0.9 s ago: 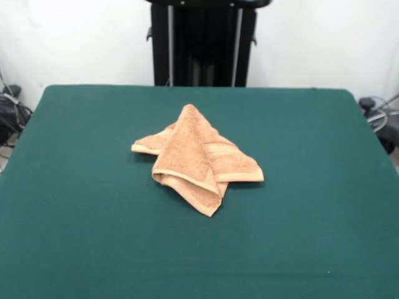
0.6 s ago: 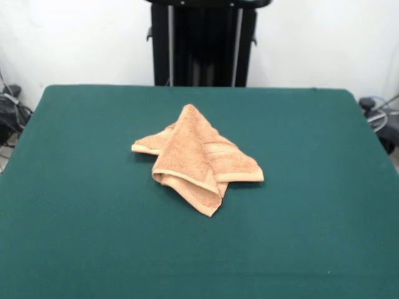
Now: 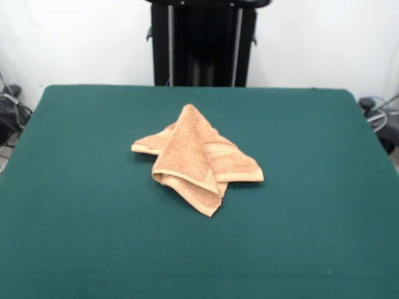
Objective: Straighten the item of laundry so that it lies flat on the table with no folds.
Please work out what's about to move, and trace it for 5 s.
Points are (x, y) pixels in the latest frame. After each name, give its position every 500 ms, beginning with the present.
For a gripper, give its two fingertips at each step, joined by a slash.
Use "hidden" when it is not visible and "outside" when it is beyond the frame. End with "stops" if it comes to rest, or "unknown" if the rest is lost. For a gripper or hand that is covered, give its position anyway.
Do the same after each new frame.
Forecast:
gripper: outside outside (386, 3)/(353, 3) (393, 18)/(359, 18) (384, 40)/(352, 40) (383, 65)/(352, 65) (392, 85)/(362, 86) (396, 92)/(366, 92) (379, 93)/(350, 94) (341, 94)/(311, 94) (303, 91)/(272, 90)

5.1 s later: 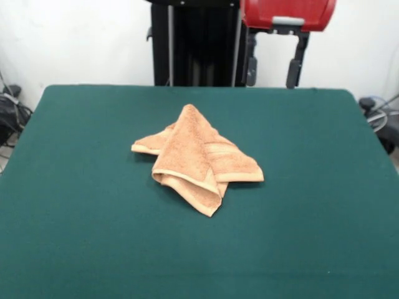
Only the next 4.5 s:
gripper: (313, 93)/(282, 92) (290, 87)/(259, 86) (282, 85)/(251, 84) (288, 87)/(257, 86) (294, 100)/(263, 100) (298, 116)/(264, 116) (303, 127)/(267, 127) (310, 134)/(273, 136) (306, 141)/(269, 144) (300, 152)/(265, 155)

